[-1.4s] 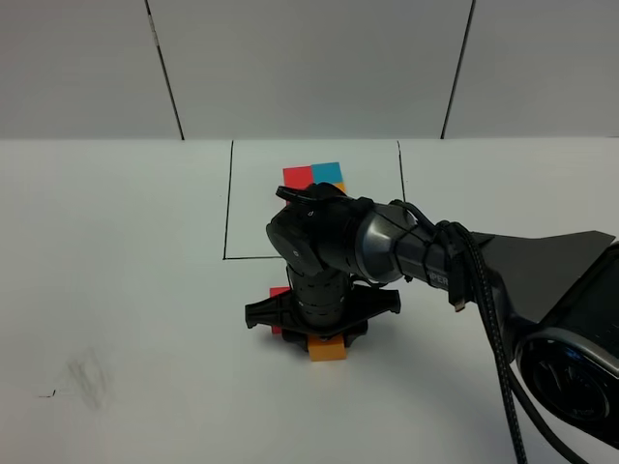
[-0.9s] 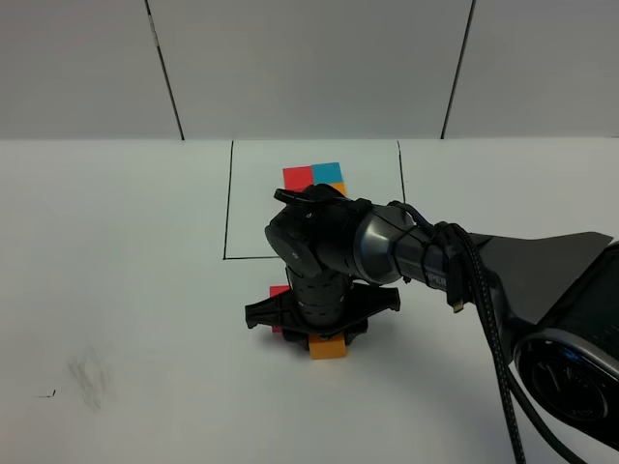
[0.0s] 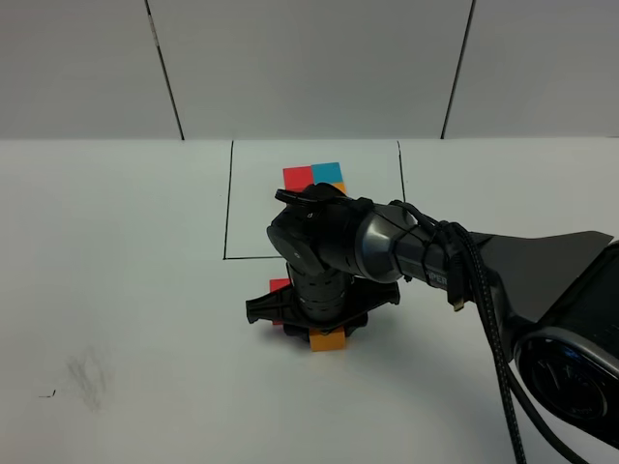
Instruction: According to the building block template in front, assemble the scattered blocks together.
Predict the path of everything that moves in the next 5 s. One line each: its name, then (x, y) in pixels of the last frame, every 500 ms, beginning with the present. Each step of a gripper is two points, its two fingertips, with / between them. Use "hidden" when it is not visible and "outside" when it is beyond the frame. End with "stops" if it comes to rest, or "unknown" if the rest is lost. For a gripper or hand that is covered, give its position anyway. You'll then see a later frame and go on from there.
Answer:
black robot gripper: (308, 340)/(348, 335) (309, 344)/(349, 338) (310, 349)/(350, 341) (310, 352)/(350, 345) (296, 356)/(357, 344) (287, 360)/(363, 344) (285, 344)/(368, 326) (293, 320)/(377, 302) (302, 302)/(386, 281) (339, 262)/(424, 231) (421, 201)/(503, 154)

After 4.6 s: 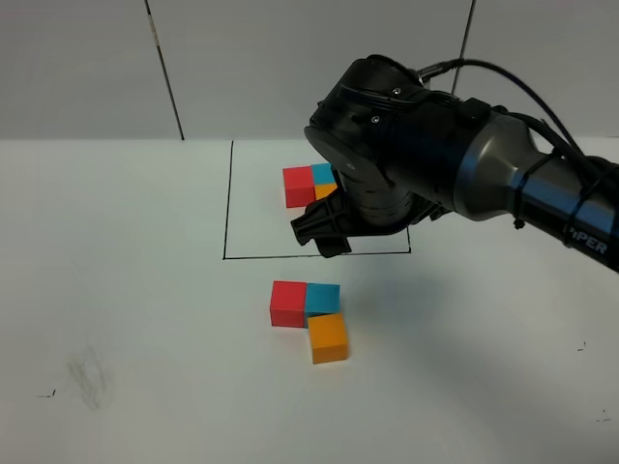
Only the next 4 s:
black robot gripper: (347, 253)/(432, 219) (435, 190)/(517, 141) outside outside outside outside outside outside outside

